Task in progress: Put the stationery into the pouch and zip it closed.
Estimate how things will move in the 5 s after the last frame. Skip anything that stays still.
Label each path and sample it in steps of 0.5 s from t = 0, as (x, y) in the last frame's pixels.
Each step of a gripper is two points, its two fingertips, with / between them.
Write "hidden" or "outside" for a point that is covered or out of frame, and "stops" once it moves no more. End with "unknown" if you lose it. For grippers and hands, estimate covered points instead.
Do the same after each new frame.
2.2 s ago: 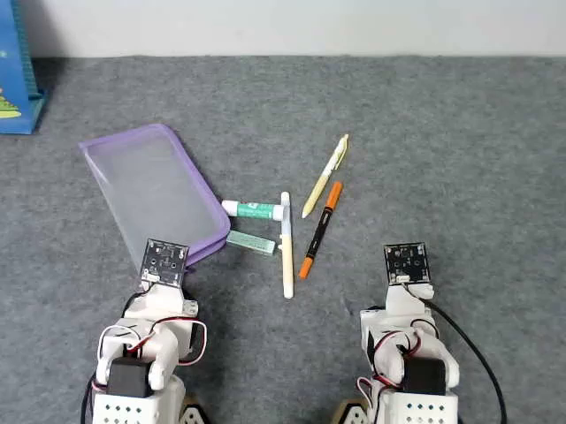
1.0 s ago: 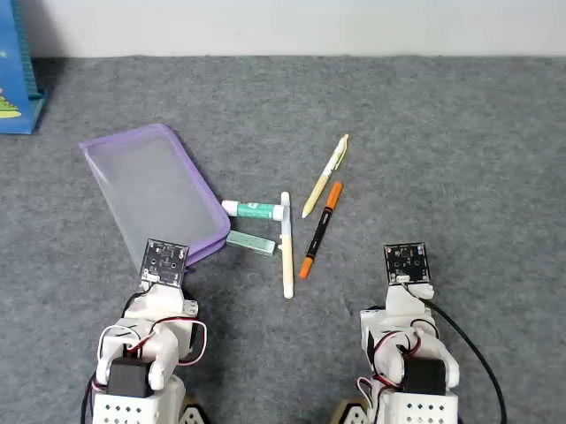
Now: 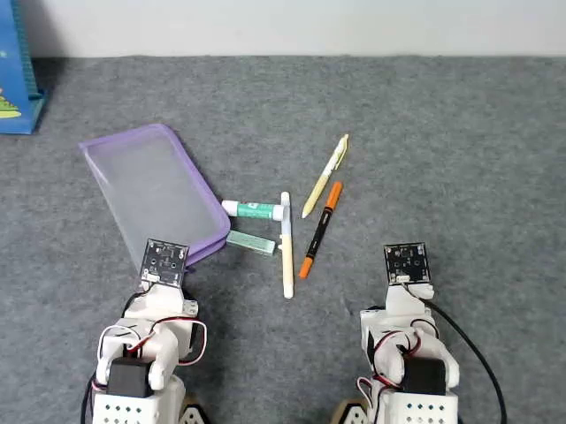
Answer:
left gripper: (166, 284)/(176, 286) (163, 283)/(173, 285) (113, 293)/(123, 291) (79, 303)/(89, 299) (103, 297)/(112, 295) (112, 296)/(122, 295) (115, 291)/(124, 291) (117, 284)/(126, 287) (200, 284)/(210, 290) (141, 268)/(156, 271) (120, 273)/(143, 274)
right gripper: (387, 299)/(397, 299) (382, 299)/(392, 298) (378, 299)/(388, 297) (370, 280)/(380, 278) (366, 279)/(377, 278) (366, 281)/(377, 279) (366, 281)/(377, 279) (366, 281)/(377, 279) (366, 281)/(377, 279) (365, 282)/(376, 280) (324, 281)/(337, 273)

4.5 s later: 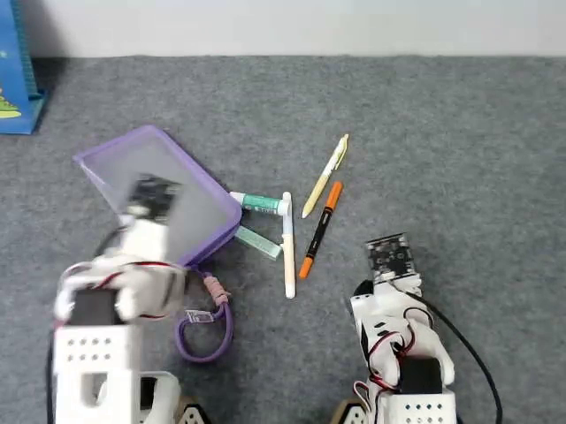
purple mesh zipper pouch: (159, 201) (159, 201) (159, 201) (159, 201) (159, 201) (159, 201) (159, 196) (159, 179) (160, 180) (161, 182) (183, 181)
left gripper: (141, 268)/(156, 271) (120, 273)/(143, 274) (99, 277)/(130, 277) (94, 280)/(126, 280) (89, 283)/(121, 281) (88, 284)/(120, 282) (92, 280)/(127, 280) (112, 265)/(154, 269) (118, 254)/(164, 254) (123, 243)/(173, 238) (123, 240)/(158, 234)
right gripper: (365, 282)/(376, 280) (324, 281)/(337, 273) (283, 281)/(298, 267) (224, 285)/(245, 267) (204, 291)/(228, 274) (204, 292)/(223, 279) (203, 281)/(215, 271) (186, 240)/(197, 230) (187, 241)/(198, 230) (188, 242)/(199, 231) (192, 246)/(202, 234)

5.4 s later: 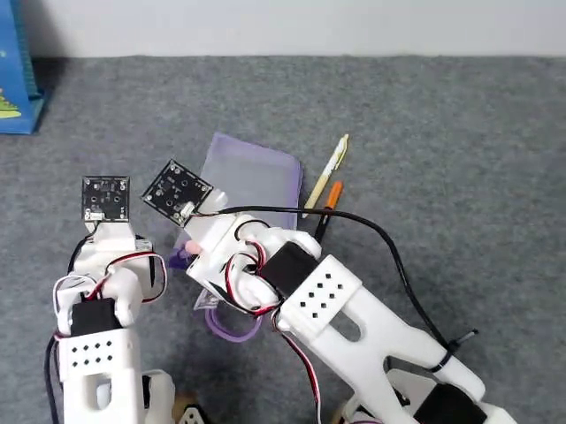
purple mesh zipper pouch: (241, 206) (241, 201) (253, 195) (256, 187) (259, 194) (257, 201) (287, 232) (317, 262) (320, 266) (323, 269) (325, 273)
yellow patterned click pen: (326, 176) (326, 176) (326, 176) (326, 176) (326, 176) (326, 176) (333, 178) (339, 181) stops
left gripper: (121, 237)/(141, 235) (125, 247)/(164, 252) (141, 248)/(181, 255) (148, 246)/(190, 253) (151, 242)/(195, 248) (155, 240)/(196, 247) (166, 243)/(206, 253) (178, 246)/(215, 259) (189, 251)/(224, 272) (201, 257)/(234, 285) (211, 263)/(238, 293)
right gripper: (191, 256)/(202, 244) (203, 251)/(213, 238) (210, 245)/(221, 232) (218, 242)/(229, 229) (223, 246)/(235, 232) (218, 256)/(230, 242) (219, 271)/(232, 257) (221, 286)/(234, 272) (232, 297)/(246, 283) (243, 308)/(257, 294) (251, 320)/(265, 305)

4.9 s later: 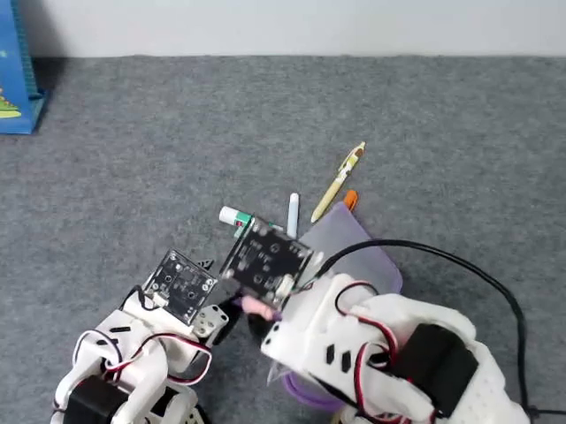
purple mesh zipper pouch: (325, 272) (323, 275) (301, 261) (229, 235) (200, 227) (198, 229) (196, 230) (194, 233) (193, 237) (191, 240) (191, 241)
left gripper: (210, 261)/(241, 296) (215, 270)/(225, 279) (207, 261)/(218, 269) (147, 245)/(157, 248) (125, 244)/(135, 246) (132, 252)/(142, 254) (142, 259)/(152, 262) (142, 259)/(152, 261) (138, 257)/(149, 259) (135, 255)/(146, 257) (134, 256)/(144, 258)
right gripper: (252, 317)/(266, 302) (247, 334)/(261, 318) (263, 336)/(277, 320) (270, 291)/(284, 277) (276, 265)/(291, 251) (279, 259)/(293, 246) (279, 259)/(293, 246) (293, 242)/(310, 232) (310, 220)/(331, 215) (328, 199)/(353, 198) (338, 204)/(360, 203)

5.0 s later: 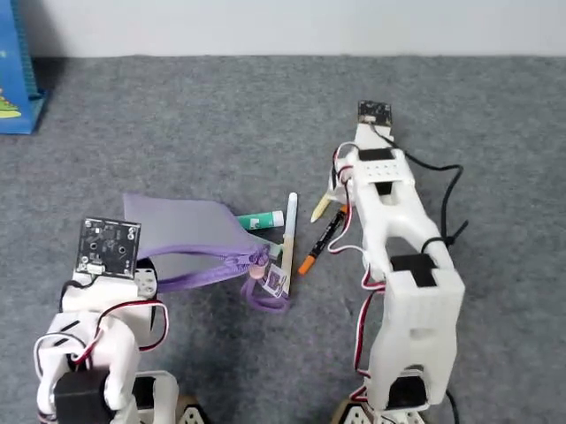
purple mesh zipper pouch: (191, 241) (191, 241) (192, 242) (189, 233) (188, 228) stops
orange and black marker: (330, 231) (336, 249) (345, 250) (339, 257) (308, 226) (272, 185) (224, 170) (197, 186) (179, 217) (170, 226) (167, 228)
left gripper: (134, 256)/(144, 258) (134, 257)/(145, 259) (135, 258)/(146, 260) (129, 242)/(141, 244) (127, 233)/(138, 235) (125, 227)/(136, 229) stops
right gripper: (338, 204)/(360, 203) (340, 210)/(352, 212) (344, 205)/(357, 207) (332, 201)/(346, 200) (303, 168)/(320, 165) (270, 129)/(291, 124) (221, 124)/(245, 116) (192, 158)/(213, 147) (213, 192)/(232, 180) (302, 156)/(328, 153) (327, 151)/(352, 152)

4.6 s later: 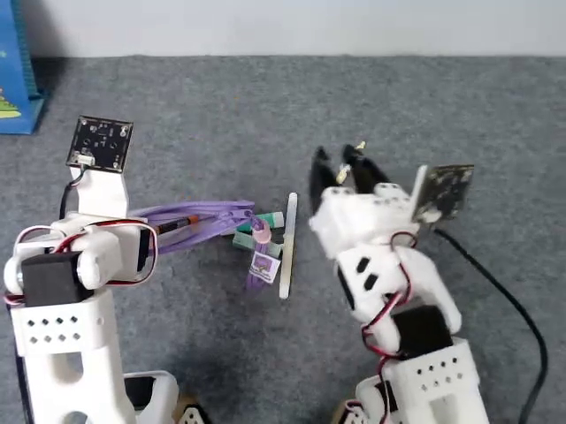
yellow patterned click pen: (339, 181) (339, 181) (339, 181) (339, 181) (344, 178) (353, 164) (345, 170) (307, 226) (305, 263) (274, 245) (234, 214)
right gripper: (320, 149)/(348, 148) (329, 151)/(354, 153) (338, 152)/(360, 158) (346, 152)/(364, 160) (351, 141)/(363, 145) (359, 119)/(371, 122) (343, 114)/(357, 115) (289, 152)/(306, 147) (282, 187)/(301, 180) (257, 180)/(277, 170) (225, 162)/(245, 150)

